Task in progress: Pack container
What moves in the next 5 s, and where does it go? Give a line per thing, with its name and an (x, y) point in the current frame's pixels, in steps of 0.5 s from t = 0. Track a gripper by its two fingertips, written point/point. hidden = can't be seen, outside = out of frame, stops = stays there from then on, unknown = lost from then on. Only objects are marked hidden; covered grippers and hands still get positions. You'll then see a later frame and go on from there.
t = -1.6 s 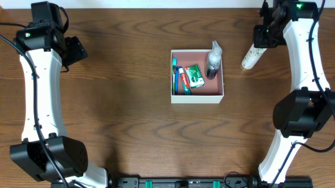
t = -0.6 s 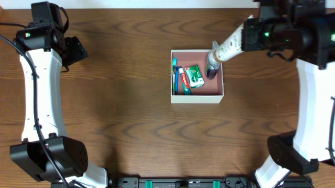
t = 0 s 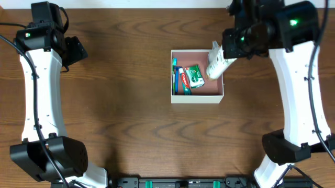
white lotion tube: (221, 61) (220, 72) (218, 78) (218, 79) stops
robot's right gripper: (229, 49)/(229, 49) (224, 61)/(224, 61) (223, 69)/(223, 69) (218, 69)/(227, 68) (217, 43)/(230, 42) (310, 32)/outside outside (310, 61)/(332, 79) (287, 77)/(308, 94) stops

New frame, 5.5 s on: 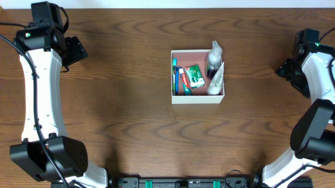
robot's left gripper: (49, 67)/(76, 54) (49, 67)/(76, 54) (48, 67)/(75, 55) (43, 68)/(71, 54) (34, 78)/(62, 59) (52, 103)/(76, 87) (65, 107)/(83, 94) (65, 111)/(81, 99) (71, 114)/(89, 101) (82, 109)/(109, 104) (82, 108)/(110, 105)

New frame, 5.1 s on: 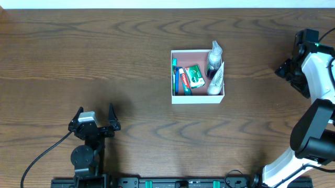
robot's right gripper: (286, 78)/(307, 94) (286, 78)/(307, 94) (286, 78)/(307, 94) (286, 78)/(307, 94) (286, 78)/(307, 94) (285, 77)/(306, 93) (313, 55)/outside (311, 70)/outside (294, 95)/(322, 110) (282, 96)/(313, 108) (275, 97)/(305, 108)

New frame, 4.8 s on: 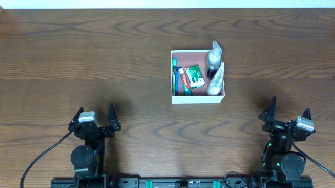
robot's right gripper: (276, 97)/(306, 108) (267, 98)/(298, 105) (252, 104)/(282, 105) stops

